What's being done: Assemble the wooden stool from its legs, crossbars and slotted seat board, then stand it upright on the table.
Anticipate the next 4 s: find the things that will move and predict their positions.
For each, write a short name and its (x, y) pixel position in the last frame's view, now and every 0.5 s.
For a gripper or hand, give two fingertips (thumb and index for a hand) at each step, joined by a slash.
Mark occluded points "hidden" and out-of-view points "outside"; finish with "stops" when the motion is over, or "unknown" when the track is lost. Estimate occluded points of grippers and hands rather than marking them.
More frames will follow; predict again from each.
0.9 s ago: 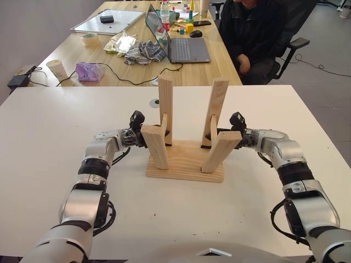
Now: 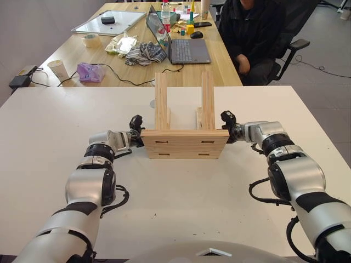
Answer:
wooden stool: (184, 125) (194, 124) (203, 123) (207, 123) (203, 117) (192, 94) (192, 98) (194, 97) (209, 93)
left gripper: (163, 133)/(163, 128) (165, 134)/(167, 136) (166, 135)/(172, 144) (170, 134)/(176, 145) (166, 125)/(169, 129) (153, 77)/(156, 65) (150, 83)/(153, 68) (110, 71)/(115, 51) (99, 99)/(101, 70)
right gripper: (203, 133)/(203, 127) (221, 133)/(220, 137) (239, 133)/(237, 146) (241, 138)/(235, 151) (238, 127)/(235, 130) (232, 87)/(229, 77) (229, 89)/(227, 77) (235, 91)/(231, 74) (314, 41)/(348, 41)
human hand: (240, 69)/(243, 75) (223, 54)/(221, 57) (206, 39)/(200, 38) (199, 36)/(191, 34) (200, 35)/(193, 34) (200, 36)/(193, 35) (201, 38)/(194, 37) (201, 36)/(194, 35) (201, 32)/(194, 31)

